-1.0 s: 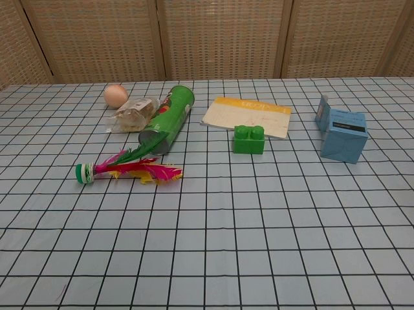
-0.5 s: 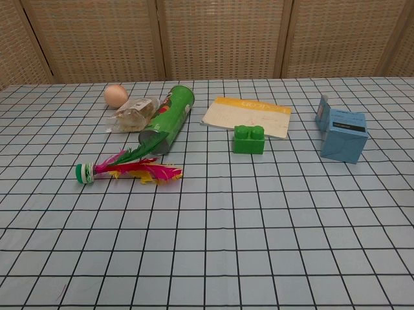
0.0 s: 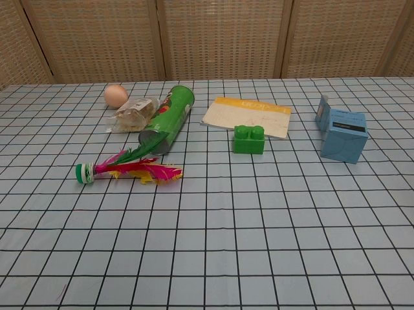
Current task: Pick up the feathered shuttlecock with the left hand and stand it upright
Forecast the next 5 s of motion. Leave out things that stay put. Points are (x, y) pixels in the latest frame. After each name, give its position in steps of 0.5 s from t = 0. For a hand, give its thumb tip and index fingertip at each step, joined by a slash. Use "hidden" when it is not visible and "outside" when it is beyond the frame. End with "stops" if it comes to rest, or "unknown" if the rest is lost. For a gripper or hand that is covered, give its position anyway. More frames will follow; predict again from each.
feathered shuttlecock: (129, 166) (129, 166) (129, 166) (129, 166) (129, 166) (129, 166) (129, 167) (128, 170) (120, 158) (124, 125) (91, 125)
left robot hand: outside (0, 118)/(5, 86) (71, 136)/(80, 109) (106, 153)/(112, 132) (124, 161)/(132, 146) (138, 166)/(143, 154) (139, 167)/(141, 159) (133, 167)/(134, 163) (123, 158)/(125, 154) (107, 119)/(112, 110) (81, 107)/(84, 103)

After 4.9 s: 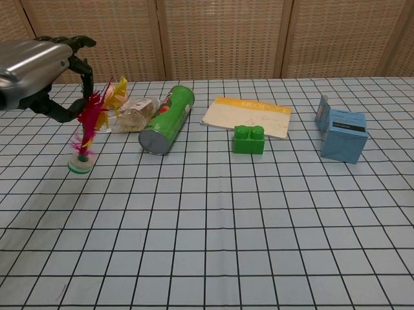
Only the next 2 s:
feathered shuttlecock: (92, 124) (89, 131) (74, 150) (79, 141) (69, 140)
left robot hand: (83, 103)/(87, 101) (69, 119)/(75, 111) (62, 136)/(70, 124) (63, 141)/(77, 118) (54, 144)/(67, 64)

